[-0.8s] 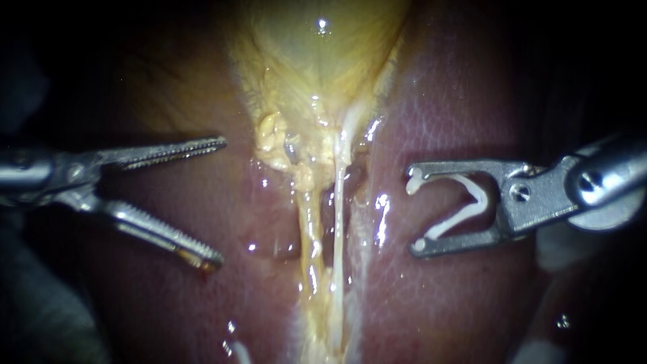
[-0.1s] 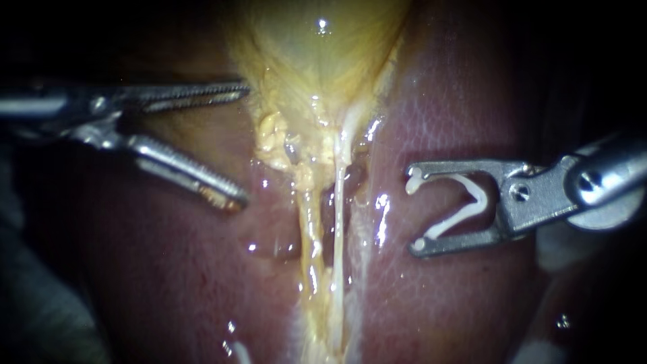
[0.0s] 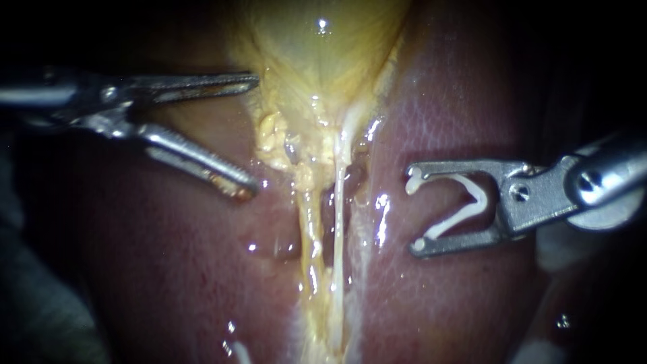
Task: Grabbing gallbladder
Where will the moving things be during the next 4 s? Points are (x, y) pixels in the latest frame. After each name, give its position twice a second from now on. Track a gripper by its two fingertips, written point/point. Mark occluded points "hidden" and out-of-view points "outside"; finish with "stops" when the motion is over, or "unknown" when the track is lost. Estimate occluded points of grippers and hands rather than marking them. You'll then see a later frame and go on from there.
left gripper: (259, 80)/(254, 192) (278, 97)/(275, 186) (293, 110)/(292, 181) (290, 111)/(289, 178) (295, 120)/(293, 162) (296, 130)/(294, 148) (289, 125)/(286, 139) (278, 113)/(275, 128) (271, 106)/(268, 121)

